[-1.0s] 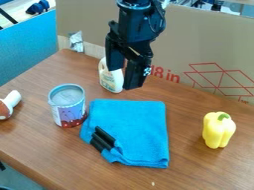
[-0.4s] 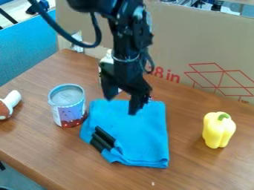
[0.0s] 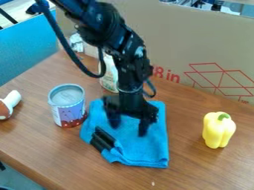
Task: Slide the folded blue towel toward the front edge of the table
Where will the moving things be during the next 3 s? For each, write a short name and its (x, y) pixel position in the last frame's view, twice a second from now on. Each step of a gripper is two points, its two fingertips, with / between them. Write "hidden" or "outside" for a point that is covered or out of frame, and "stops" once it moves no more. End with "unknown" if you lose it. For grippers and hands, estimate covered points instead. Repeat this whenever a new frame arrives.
folded blue towel with black clip: (127, 132) (133, 135) (155, 161) (152, 174) (143, 184) (140, 186) (140, 186)
black robot gripper: (115, 127)/(142, 136) (121, 133)/(150, 137) (141, 166)/(175, 171) (140, 180)/(175, 184) (130, 178)/(166, 185) (112, 145)/(144, 161) (99, 125)/(129, 142)

